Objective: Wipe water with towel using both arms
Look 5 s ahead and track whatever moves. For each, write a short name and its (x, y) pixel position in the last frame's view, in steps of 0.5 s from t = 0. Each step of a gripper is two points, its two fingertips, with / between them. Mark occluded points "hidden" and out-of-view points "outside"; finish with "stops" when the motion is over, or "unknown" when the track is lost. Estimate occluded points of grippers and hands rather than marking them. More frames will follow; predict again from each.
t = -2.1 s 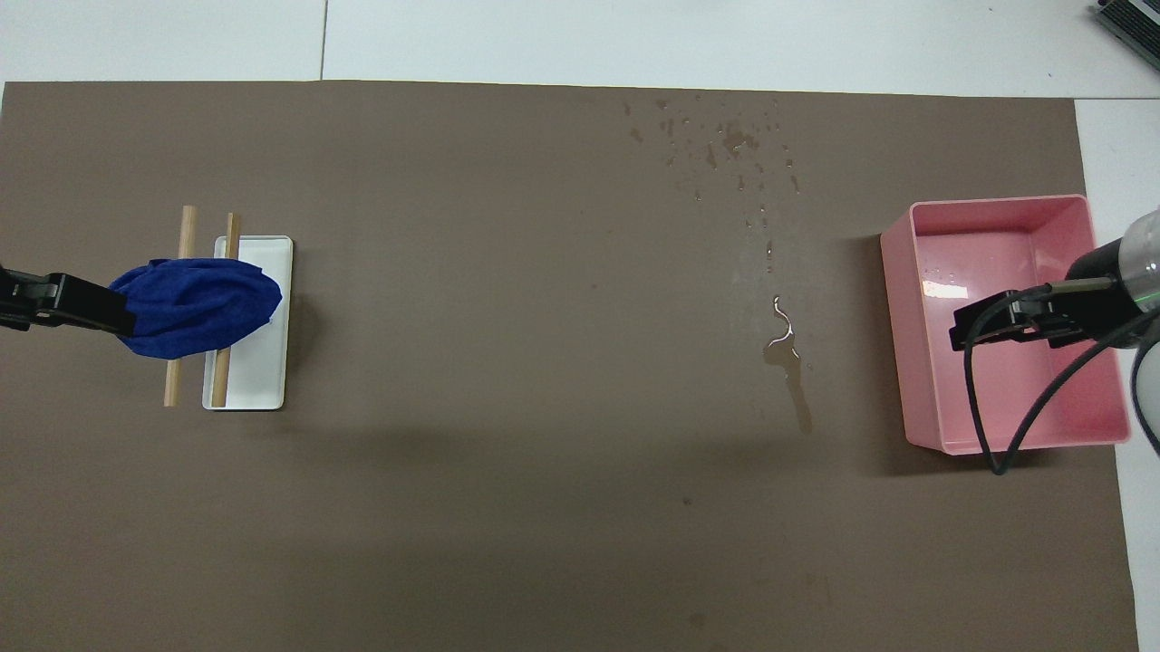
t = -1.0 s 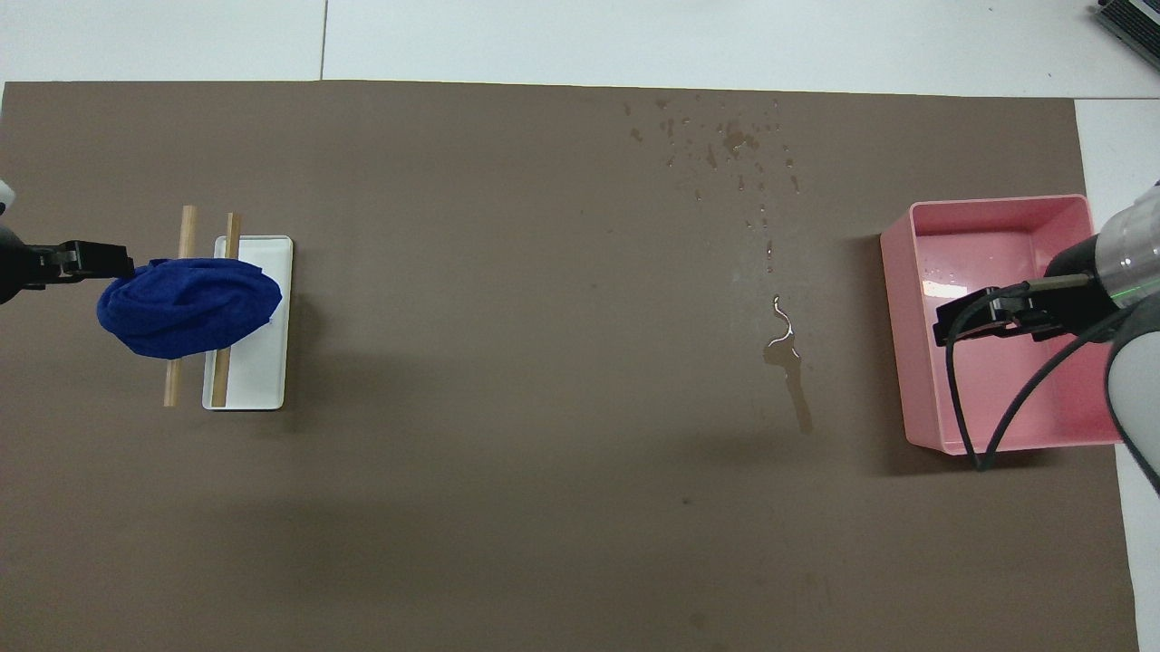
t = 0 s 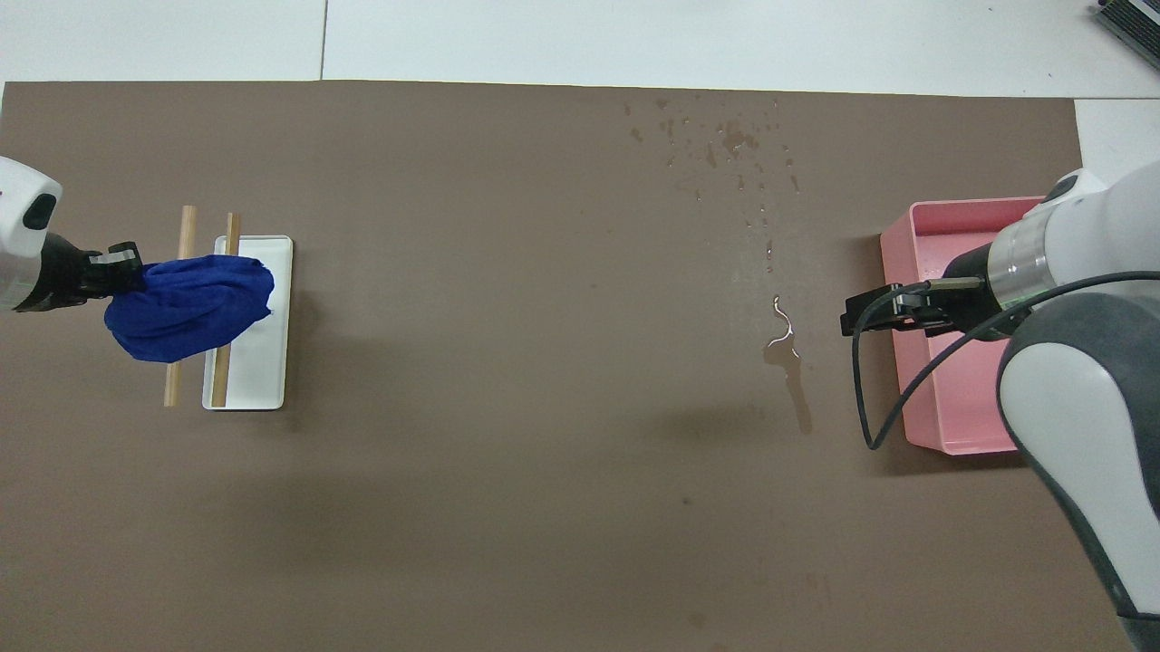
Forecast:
blue towel: (188, 308) (265, 301) (402, 295) (545, 314) (616, 330) (618, 334) (614, 336) (642, 343) (734, 359) (787, 365) (776, 347)
robot's left gripper: (135, 281)/(125, 285) (186, 253)/(181, 260) (378, 249)/(377, 258) (530, 278)/(530, 289) (610, 292)/(611, 303) (605, 303)/(606, 313) (602, 293)/(604, 322) (547, 228)/(538, 319) (406, 203)/(362, 273) (303, 252)/(220, 281) (220, 301)/(124, 296)
robot's right gripper: (923, 327)/(847, 325) (916, 326)/(842, 329) (774, 368)/(713, 322) (674, 346)/(661, 265) (609, 362)/(600, 283) (602, 337)/(596, 304) (599, 327)/(597, 314) (619, 345)/(614, 334) (743, 349)/(732, 341) (799, 367)/(788, 365) (811, 344)/(800, 347)

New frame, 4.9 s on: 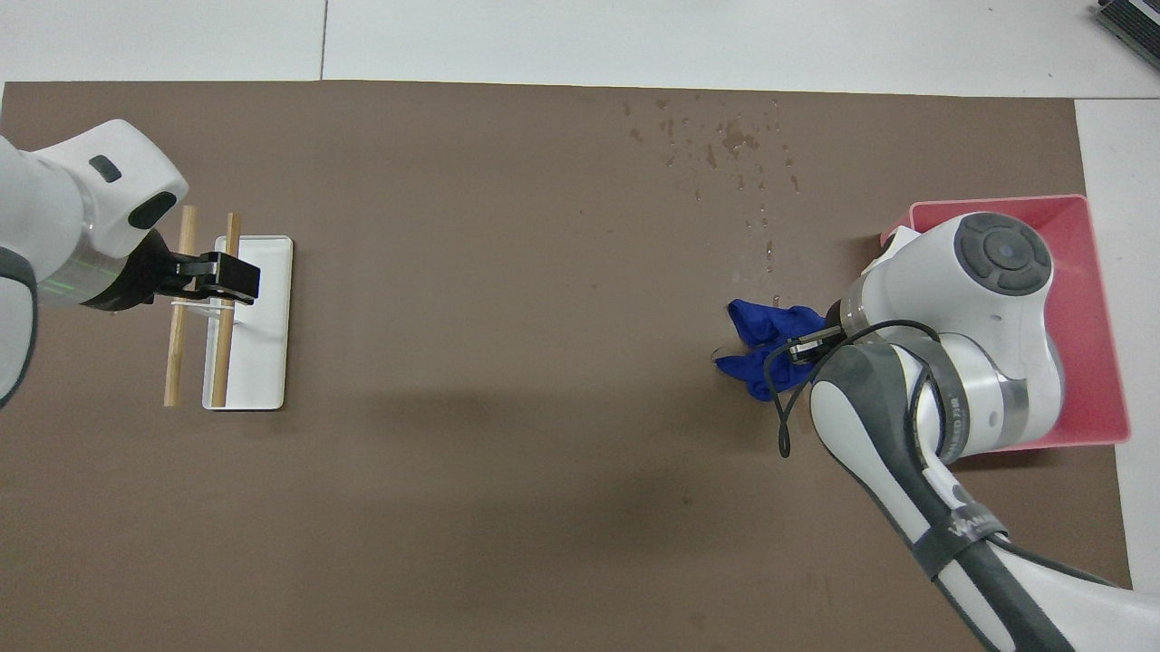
blue towel: (778, 350) (774, 337) (772, 326) (772, 333) (774, 368) (775, 371) (775, 375) (776, 379) stops
robot's left gripper: (242, 292)/(147, 292) (185, 302)/(87, 298) (188, 306)/(91, 302) (189, 306)/(92, 303) (178, 304)/(81, 303) (169, 311)/(71, 307) (169, 312)/(72, 308) (165, 310)/(67, 308) (157, 303)/(59, 303) stops
robot's right gripper: (816, 351)/(806, 353) (797, 311)/(787, 315) (788, 293)/(778, 297) (794, 308)/(785, 312) (805, 346)/(795, 349) (807, 356)/(797, 358) (807, 356)/(797, 358) (808, 353)/(798, 355) (801, 370)/(791, 372) stops

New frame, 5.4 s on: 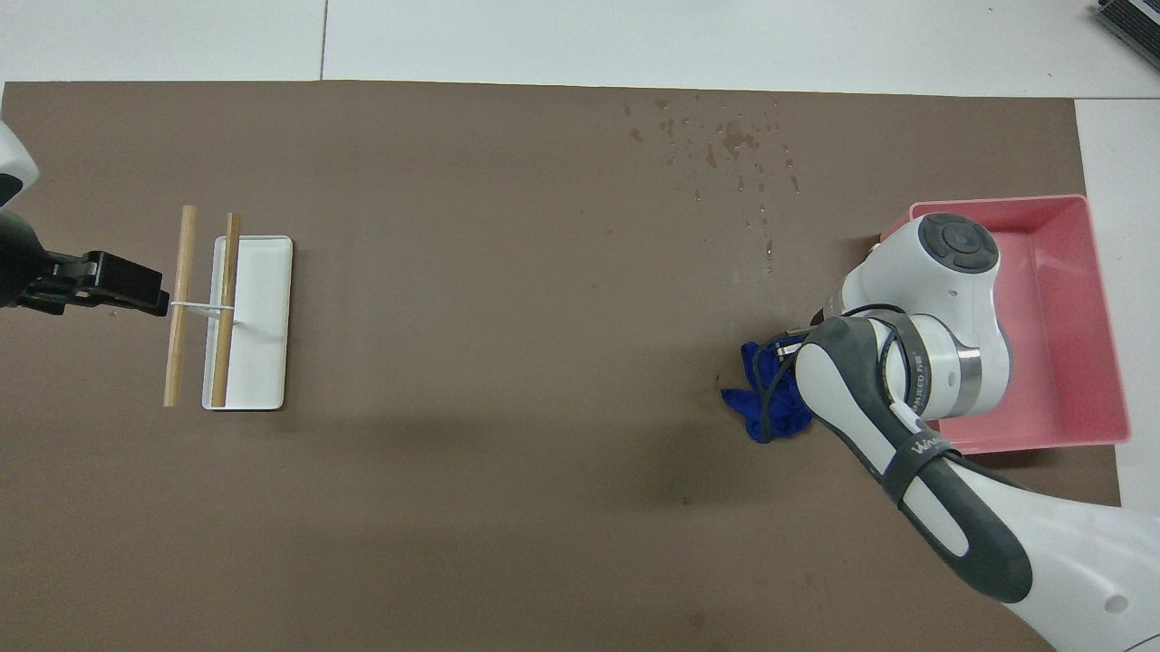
blue towel: (772, 388) (773, 386) (774, 384) (803, 367) (936, 353) (1013, 361) (1073, 338) (1030, 306) (1006, 322) (983, 349) (968, 371)
robot's right gripper: (802, 368)/(792, 369) (797, 377)/(786, 379) (812, 358)/(801, 361) (849, 343)/(838, 347) (948, 353)/(936, 358) (1083, 369)/(1071, 377) outside (1116, 322)/(1106, 331) (1045, 333)/(1034, 341) (1051, 346)/(1038, 355) (1077, 328)/(1022, 367)

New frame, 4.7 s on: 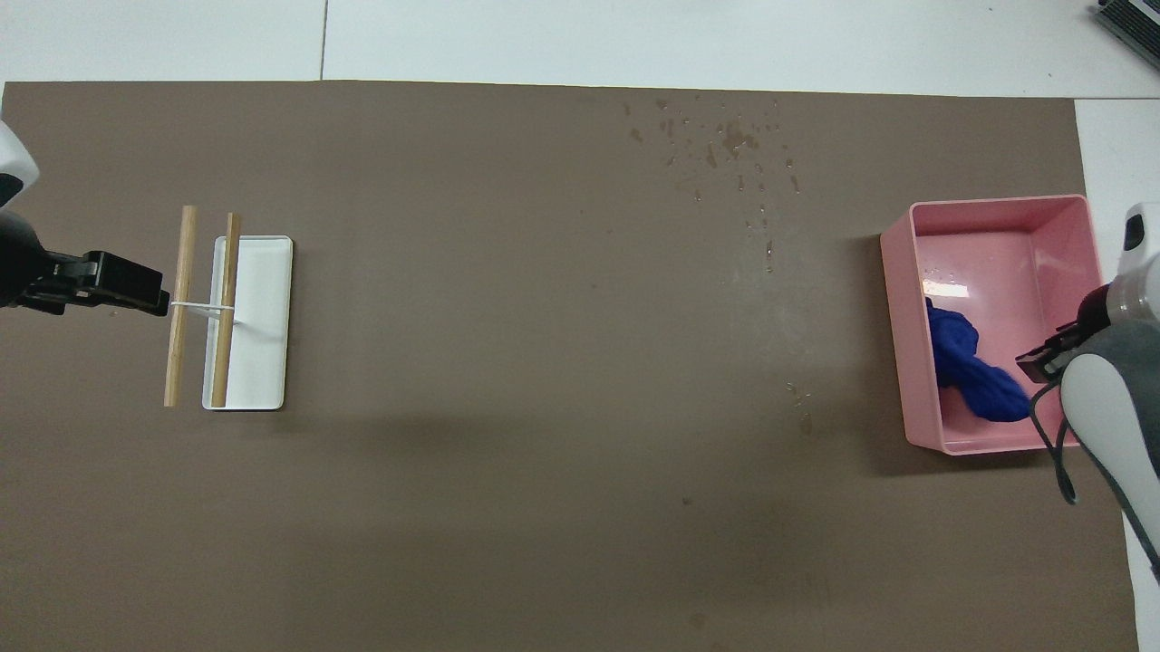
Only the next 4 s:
robot's right gripper: (1064, 337)/(1028, 362) (1068, 329)/(1013, 368) (1071, 345)/(989, 380) outside/(1080, 388) (1156, 349)/(1047, 364) (1051, 335)/(956, 350) (1062, 343)/(965, 359) (1059, 322)/(964, 335) (1064, 323)/(969, 335)

